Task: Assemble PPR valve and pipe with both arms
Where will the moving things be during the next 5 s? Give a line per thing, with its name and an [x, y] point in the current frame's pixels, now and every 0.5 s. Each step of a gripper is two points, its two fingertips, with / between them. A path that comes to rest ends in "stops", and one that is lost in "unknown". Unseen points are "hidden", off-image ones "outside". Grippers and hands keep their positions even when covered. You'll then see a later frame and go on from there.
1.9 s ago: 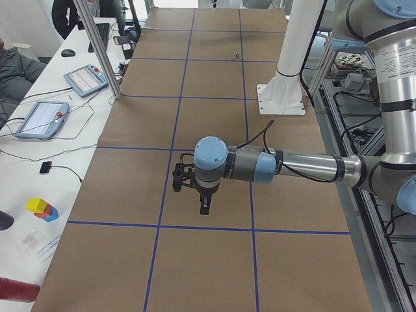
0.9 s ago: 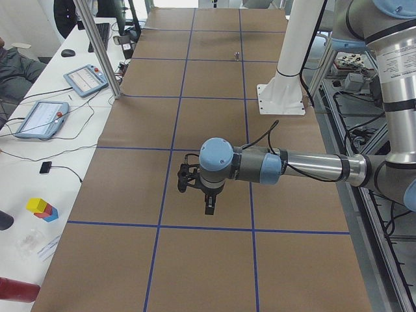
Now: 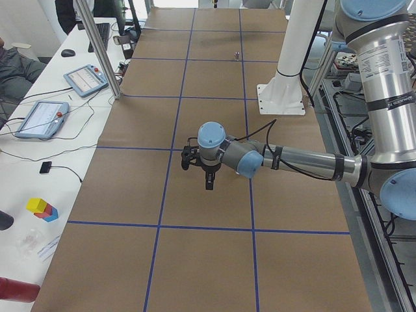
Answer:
white and brass PPR valve: [240, 166] [240, 166] [240, 166] [240, 166] [240, 166] [237, 162] [232, 154] [215, 124] [201, 103] [191, 94] [187, 91]
robot's left gripper: [211, 183]/[213, 164] [222, 168]/[224, 152] [233, 167]/[235, 151] [238, 171]/[239, 155] [240, 171]/[241, 157] [240, 167]/[241, 160] [234, 156]/[235, 150] [216, 120]/[217, 114] [198, 98]/[199, 94] [187, 89]/[188, 85] [188, 89]/[189, 85]

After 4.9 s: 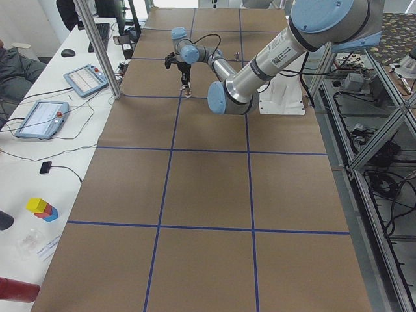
robot's left gripper: [188, 89]/[189, 85] [188, 90]/[189, 86] [188, 90]/[189, 86] [188, 89]/[190, 80] [195, 85]/[197, 75] [199, 91]/[202, 79] [197, 97]/[200, 85] [196, 100]/[199, 88] stops
robot's right gripper: [216, 10]/[214, 6] [216, 10]/[214, 6] [216, 10]/[214, 5] [216, 10]/[214, 6] [216, 13]/[213, 9] [213, 21]/[212, 16] [217, 38]/[218, 33] [229, 48]/[230, 42] [237, 53]/[236, 48] [237, 57]/[238, 51] [237, 58]/[237, 54]

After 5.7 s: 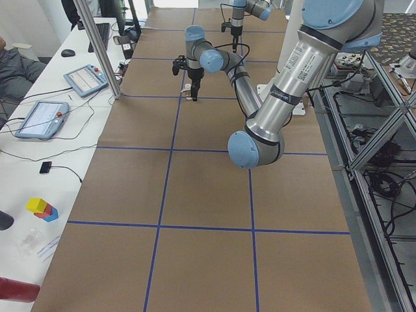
robot's left gripper: [195, 101]/[198, 90] [192, 109]/[196, 97] [187, 121]/[193, 110] stops
robot's right gripper: [235, 55]/[235, 53] [217, 60]/[217, 58] [196, 66]/[197, 64] [183, 74]/[185, 72] [181, 76]/[183, 74] [184, 78]/[186, 76] stops

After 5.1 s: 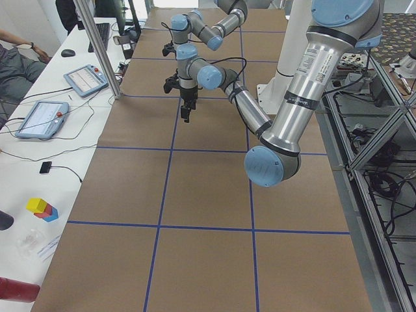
robot's left gripper: [187, 123]/[193, 111] [187, 122]/[193, 110] [187, 122]/[193, 110] [188, 121]/[194, 109] [188, 121]/[194, 109] [188, 121]/[194, 109] [187, 120]/[194, 108] [185, 121]/[191, 108] [181, 138]/[191, 124] [172, 162]/[184, 147] [165, 184]/[177, 166]
robot's right gripper: [185, 81]/[186, 79] [185, 81]/[187, 79] [185, 82]/[187, 80] [186, 83]/[187, 81] [186, 83]/[187, 81] [184, 85]/[189, 78] [184, 83]/[189, 76] [192, 62]/[197, 56] [202, 40]/[204, 34] [206, 20]/[205, 14] [208, 14]/[207, 8]

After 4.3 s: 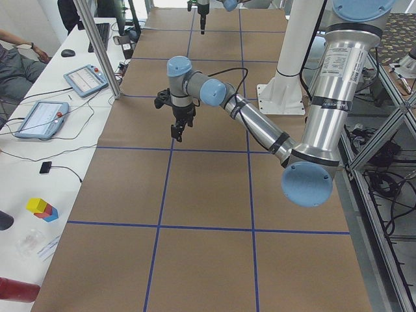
robot's left gripper: [176, 151]/[187, 137] [165, 178]/[178, 161] [173, 197]/[183, 176] [179, 207]/[188, 185] [179, 208]/[187, 187] [181, 208]/[189, 186] [182, 211]/[190, 188] [180, 213]/[187, 190] [183, 218]/[190, 194] [185, 226]/[191, 202] [185, 226]/[191, 202]
robot's right gripper: [204, 26]/[204, 20] [208, 14]/[207, 9] [208, 14]/[207, 9] [207, 13]/[206, 7] stops

